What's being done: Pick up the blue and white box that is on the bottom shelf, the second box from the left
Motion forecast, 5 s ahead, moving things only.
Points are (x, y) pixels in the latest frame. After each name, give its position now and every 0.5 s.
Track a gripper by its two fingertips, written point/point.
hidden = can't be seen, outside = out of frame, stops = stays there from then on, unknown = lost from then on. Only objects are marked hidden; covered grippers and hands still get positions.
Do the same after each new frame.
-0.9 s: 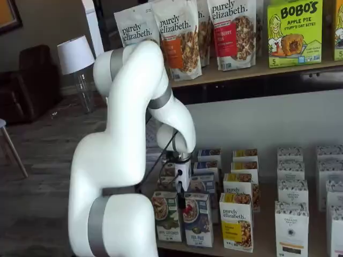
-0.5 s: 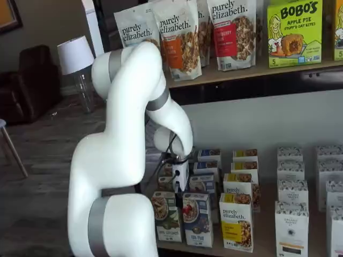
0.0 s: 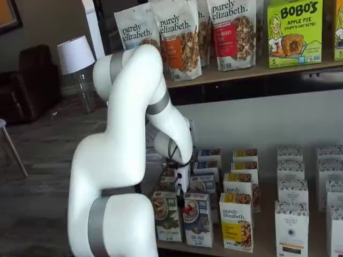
gripper: (182, 205)/(186, 187) (185, 204)/(189, 187) (189, 205)/(192, 188) (190, 206)/(193, 189) (192, 207)/(195, 191) (191, 209)/(195, 193) (191, 212)/(194, 196) (191, 213)/(194, 196) (192, 211)/(194, 197) (192, 210)/(195, 198) (192, 209)/(194, 200)

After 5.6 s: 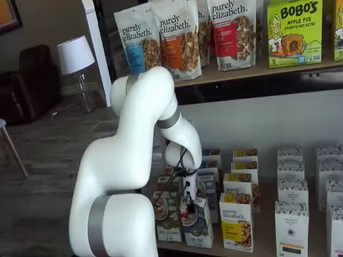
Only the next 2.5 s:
blue and white Flax Plus box: (196, 222) (194, 224) (191, 227) (186, 230) (181, 226) (176, 215)
gripper: (192, 209)/(194, 201) (190, 211)/(192, 202) (186, 214)/(188, 205) (182, 217)/(184, 208) (175, 212)/(178, 203) (171, 199)/(174, 191)

